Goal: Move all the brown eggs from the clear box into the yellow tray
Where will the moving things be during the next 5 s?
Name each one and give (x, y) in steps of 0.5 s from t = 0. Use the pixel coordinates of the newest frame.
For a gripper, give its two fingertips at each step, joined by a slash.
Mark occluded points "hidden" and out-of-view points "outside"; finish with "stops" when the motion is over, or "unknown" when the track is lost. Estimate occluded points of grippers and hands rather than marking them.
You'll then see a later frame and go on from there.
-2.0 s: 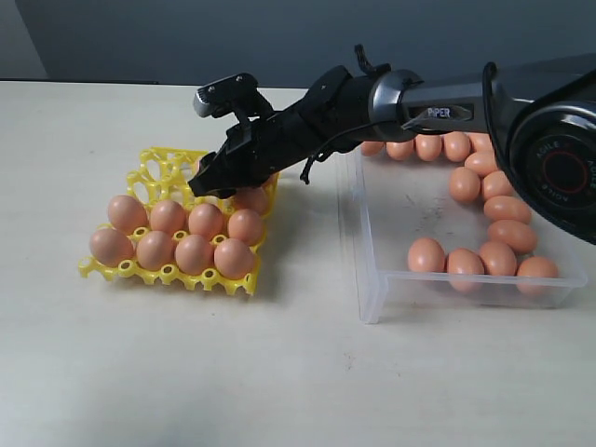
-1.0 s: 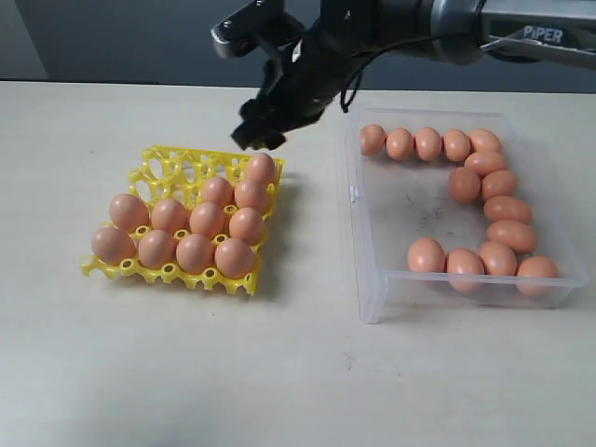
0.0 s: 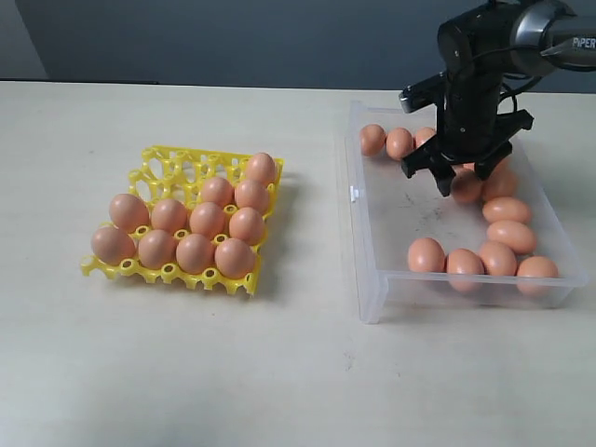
brown egg: (467, 185) (392, 136) (278, 91) (224, 150) (231, 152) (230, 152) (231, 154) (230, 157) (226, 160) (225, 164) (225, 168)
robot's right gripper: (440, 193)/(478, 178) (440, 198)/(473, 183) (257, 82)/(289, 81) (201, 145)/(227, 141) (208, 149)/(234, 144) (208, 147)/(234, 141) (209, 152)/(234, 144) (204, 162)/(229, 151) (201, 162)/(228, 151) (201, 163)/(230, 150) (278, 133)/(308, 116)

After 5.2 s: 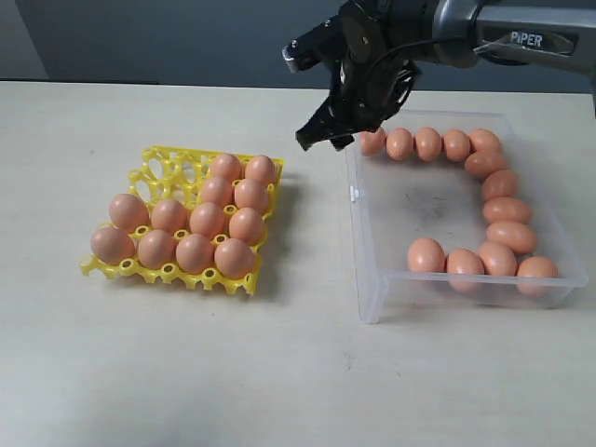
brown egg: (499, 186) (499, 186) (499, 186) (497, 192) (467, 155) (404, 126) (245, 129) hidden hidden hidden hidden
robot's right gripper: (336, 145)/(367, 126) (479, 168)/(512, 155) (468, 177)/(500, 164) (475, 201)/(512, 190) (471, 194)/(506, 183) (378, 116)/(412, 105) (200, 144)/(226, 124) (145, 154)/(171, 134) (143, 175)/(167, 154) (143, 176)/(168, 155) (136, 170)/(160, 148)

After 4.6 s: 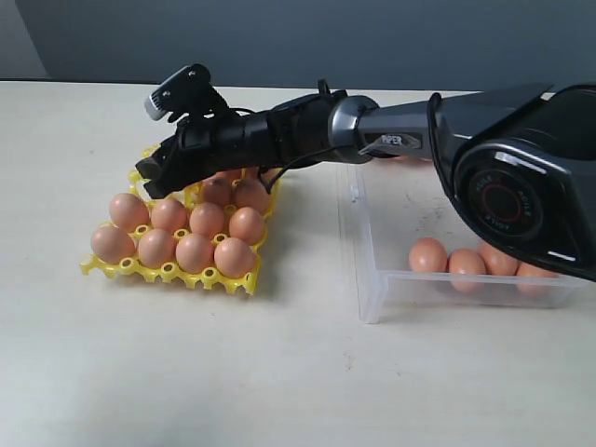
brown egg: (428, 257) (428, 257) (428, 257) (428, 257) (428, 257) (428, 257) (428, 257) (428, 257) (431, 258) (382, 227) (296, 173)
robot's right gripper: (139, 170)/(164, 149) (136, 170)/(160, 148) (164, 114)/(196, 94) (435, 81)/(436, 81) outside (449, 63)/(449, 63) (384, 129)/(384, 129) (416, 211)/(431, 207) (412, 248)/(448, 238) (407, 254)/(442, 246) (397, 176)/(434, 169)

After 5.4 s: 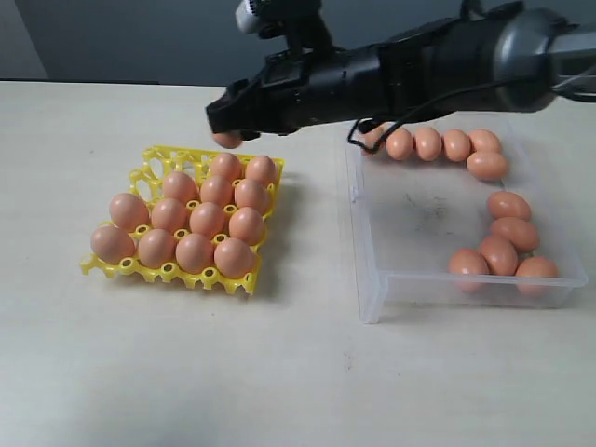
brown egg: (227, 129) (135, 137) (128, 154) (130, 155) (131, 156) (139, 169) (145, 181) stops
robot's right gripper: (212, 117)/(244, 106) (117, 133)/(143, 119) (113, 154)/(140, 139) (116, 153)/(143, 137) (117, 156)/(144, 139) (120, 162)/(152, 141) (105, 106)/(143, 85) (212, 142)/(239, 121) (389, 98)/(407, 83) (443, 108)/(444, 108) (494, 64)/(494, 64)

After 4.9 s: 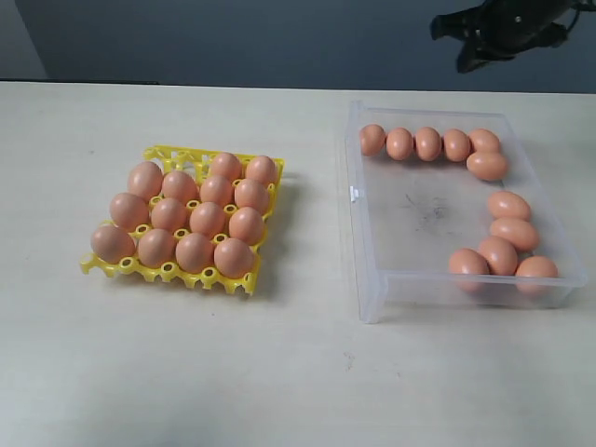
robot's right gripper: (461, 67)/(461, 67) outside (391, 68)/(391, 68) (439, 116)/(439, 116) (430, 12)/(430, 12) (555, 28)/(555, 28) (442, 134)/(442, 134) (403, 161)/(403, 161) (446, 157)/(447, 157) (464, 161)/(494, 145) (465, 168)/(499, 154)

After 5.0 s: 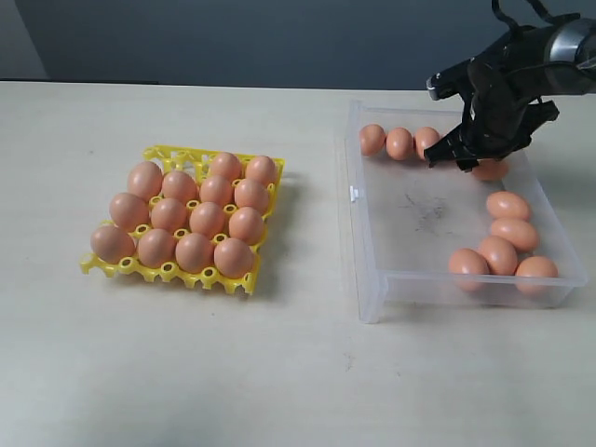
brown egg: (489, 167) (488, 165) (488, 165) (489, 165) (490, 167) (490, 164) (486, 137) (332, 95) (242, 133) (219, 107) (180, 125)
robot's right gripper: (465, 168)/(499, 154) (468, 174)/(501, 159) (474, 172)/(501, 162) (474, 150)/(476, 149) (456, 167)/(490, 153) (474, 177)/(509, 166) (467, 157)/(503, 150) (307, 89)/(341, 82) (216, 128)/(247, 116) (188, 104)/(221, 94) (154, 126)/(184, 117)

